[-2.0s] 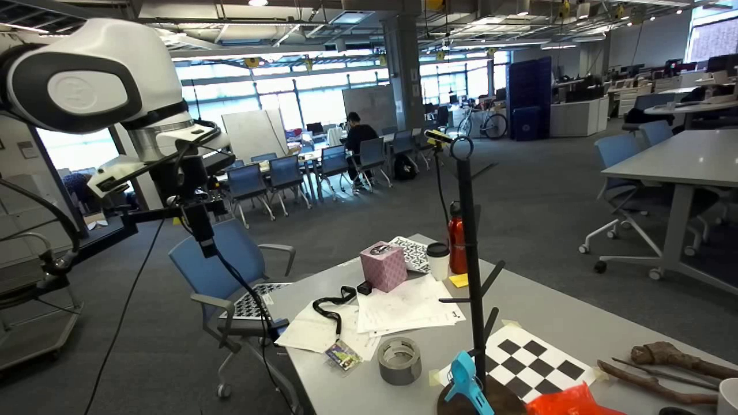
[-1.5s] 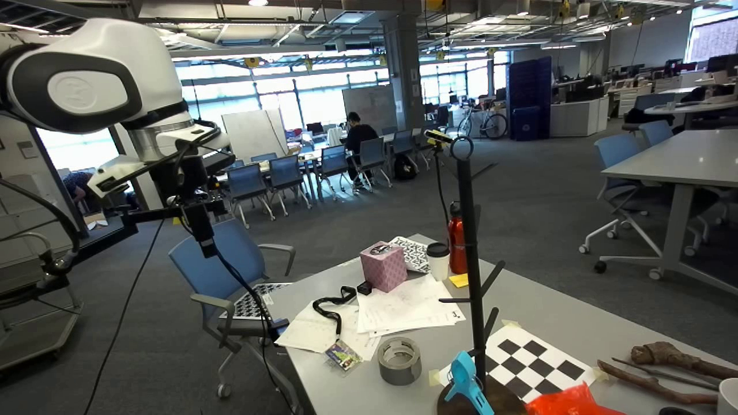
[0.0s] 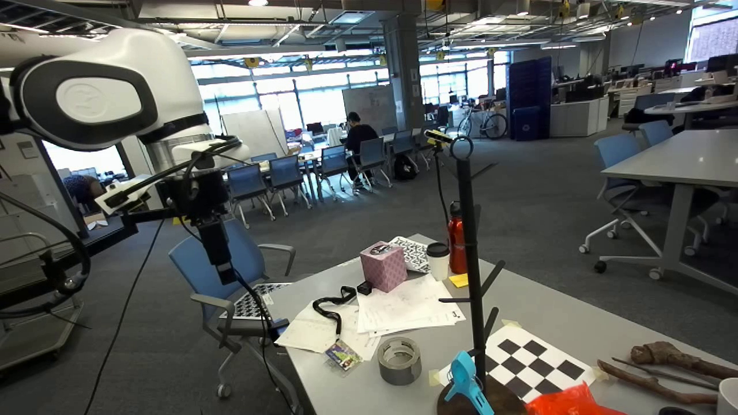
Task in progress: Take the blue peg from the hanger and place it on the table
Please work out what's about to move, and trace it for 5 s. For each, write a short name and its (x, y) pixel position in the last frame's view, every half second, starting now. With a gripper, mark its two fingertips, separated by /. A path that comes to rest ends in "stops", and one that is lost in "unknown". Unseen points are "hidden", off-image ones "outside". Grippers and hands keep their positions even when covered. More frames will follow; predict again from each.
gripper: (231, 280)/(226, 261) (232, 282)/(228, 262) (250, 295)/(243, 274) (302, 305)/(287, 280) (321, 307)/(303, 281) (353, 325)/(331, 297) (392, 345)/(365, 315) (394, 345)/(366, 315) (407, 350)/(373, 322) (436, 351)/(397, 324) (438, 353)/(398, 325)

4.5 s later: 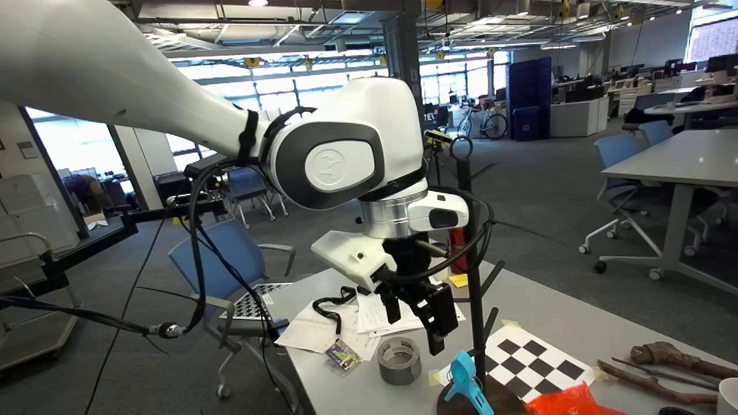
gripper: (437, 351)/(397, 324) (438, 353)/(398, 326) (451, 358)/(408, 333) (480, 359)/(431, 338) (493, 353)/(442, 333) (473, 355)/(426, 332) (455, 360)/(410, 337) (456, 359)/(411, 336) (445, 335)/(401, 315) (435, 354)/(392, 330) (452, 373)/(408, 346)

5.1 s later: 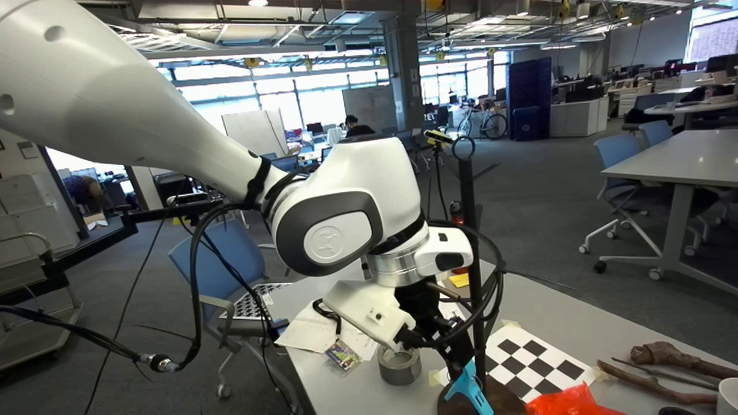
gripper: (455, 375)/(411, 349) (471, 368)/(426, 344) (459, 372)/(416, 347) (440, 345)/(400, 326) (424, 353)/(389, 332) (443, 383)/(408, 353) (462, 395)/(426, 363) (478, 395)/(440, 365) (485, 388)/(451, 363) (484, 380)/(465, 367) (486, 377)/(467, 364)

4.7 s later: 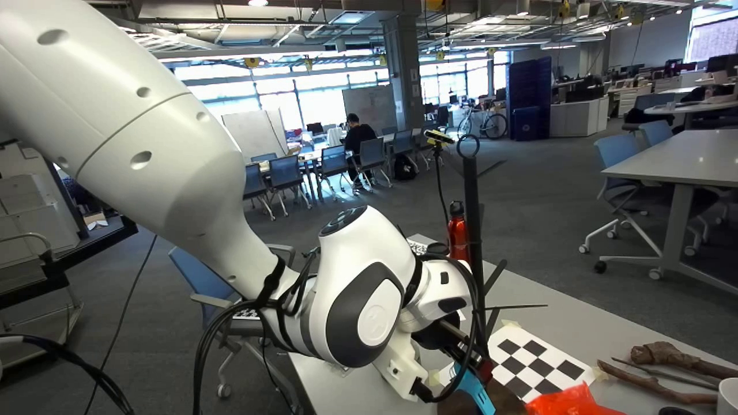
blue peg: (469, 384) (469, 384) (464, 388) (461, 386) (457, 393) (453, 406) hidden hidden hidden hidden hidden
gripper: (485, 378)/(466, 365) (485, 378)/(466, 365) (480, 383)/(461, 369) (476, 374)/(457, 361) (473, 383)/(454, 369) (481, 414)/(461, 395) outside outside outside outside outside

